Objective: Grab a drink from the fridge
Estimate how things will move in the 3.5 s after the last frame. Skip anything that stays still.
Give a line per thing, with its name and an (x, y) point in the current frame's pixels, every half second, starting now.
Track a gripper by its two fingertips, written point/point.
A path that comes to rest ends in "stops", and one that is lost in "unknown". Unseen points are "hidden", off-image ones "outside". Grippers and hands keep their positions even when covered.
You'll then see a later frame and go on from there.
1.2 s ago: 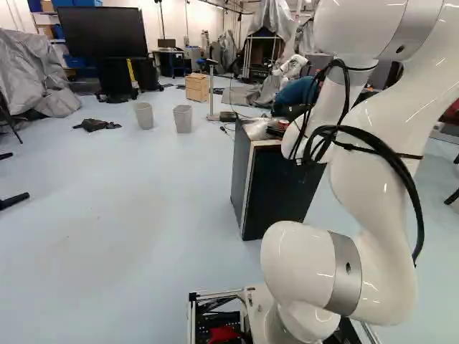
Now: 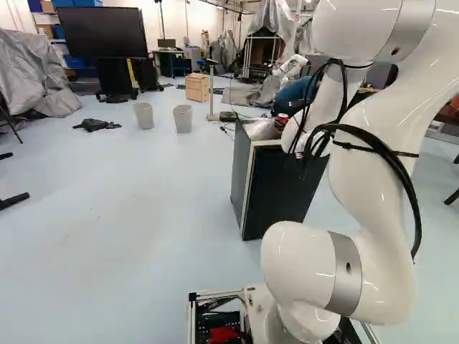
red drink can: (281, 124) (279, 123) (277, 123) (273, 125) (266, 136) (258, 147) (256, 153) (255, 156)
robot's right gripper: (275, 121)/(285, 121) (276, 116)/(286, 116) (274, 116)/(283, 116) (267, 119)/(277, 119) (258, 127)/(268, 127) (250, 139)/(261, 139) (247, 149)/(258, 148) (246, 153)/(257, 152)

